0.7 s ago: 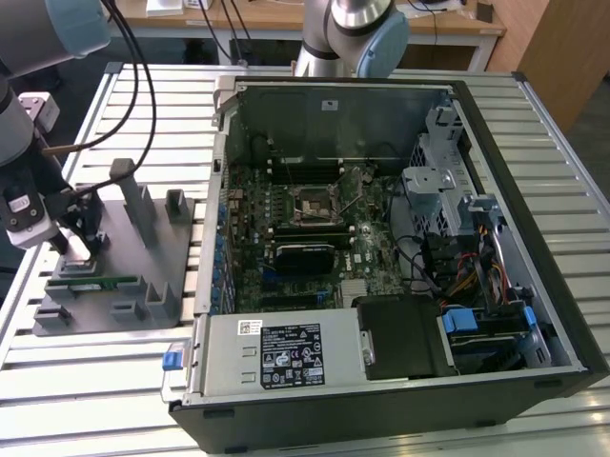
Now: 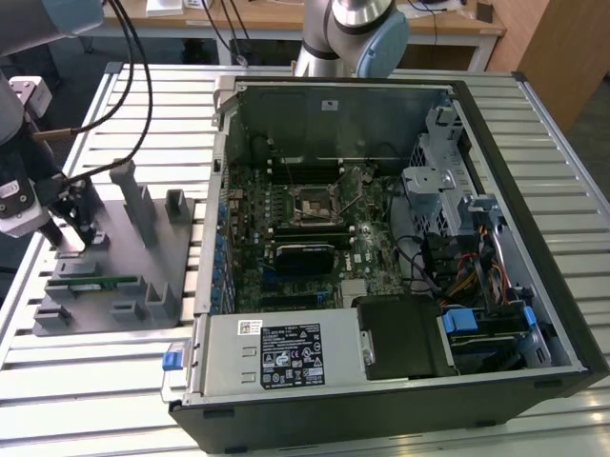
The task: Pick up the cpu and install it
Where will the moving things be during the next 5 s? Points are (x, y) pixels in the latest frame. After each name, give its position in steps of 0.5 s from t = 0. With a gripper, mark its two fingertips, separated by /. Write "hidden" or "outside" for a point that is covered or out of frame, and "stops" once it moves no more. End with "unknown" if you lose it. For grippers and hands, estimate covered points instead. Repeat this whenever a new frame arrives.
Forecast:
silver cpu chip: (70, 239) (64, 231) (59, 225) (58, 223) (57, 222) (54, 216) (49, 210) (43, 202) (36, 192) (28, 180) (20, 166)
black two-finger gripper: (55, 240)/(88, 238) (49, 232)/(82, 230) (44, 225)/(77, 224) (42, 223)/(76, 222) (41, 223)/(75, 221) (37, 218)/(72, 216) (32, 211)/(68, 209) (26, 202)/(62, 201) (19, 192)/(56, 191) (10, 180)/(49, 179) (4, 167)/(41, 165)

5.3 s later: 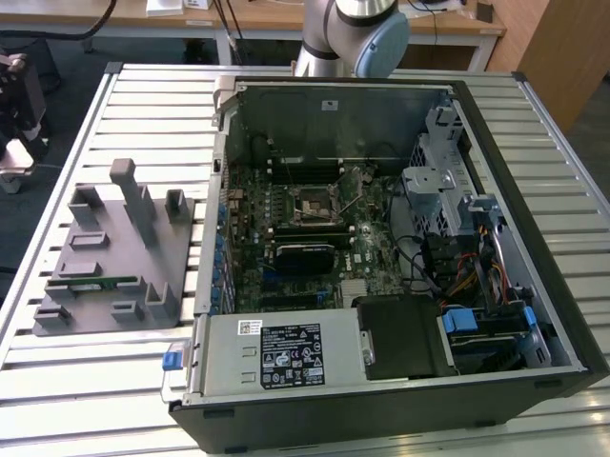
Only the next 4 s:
silver cpu chip: (14, 157) (7, 143) (1, 133) (0, 129) (12, 129) (29, 129) (48, 128) (68, 127) (88, 127)
black two-finger gripper: (0, 158)/(36, 156) (0, 144)/(28, 142) (0, 133)/(23, 132) (0, 129)/(20, 128) (0, 129)/(34, 128) (9, 129)/(51, 128) (28, 129)/(70, 127) (48, 128)/(90, 126) (69, 128)/(110, 126)

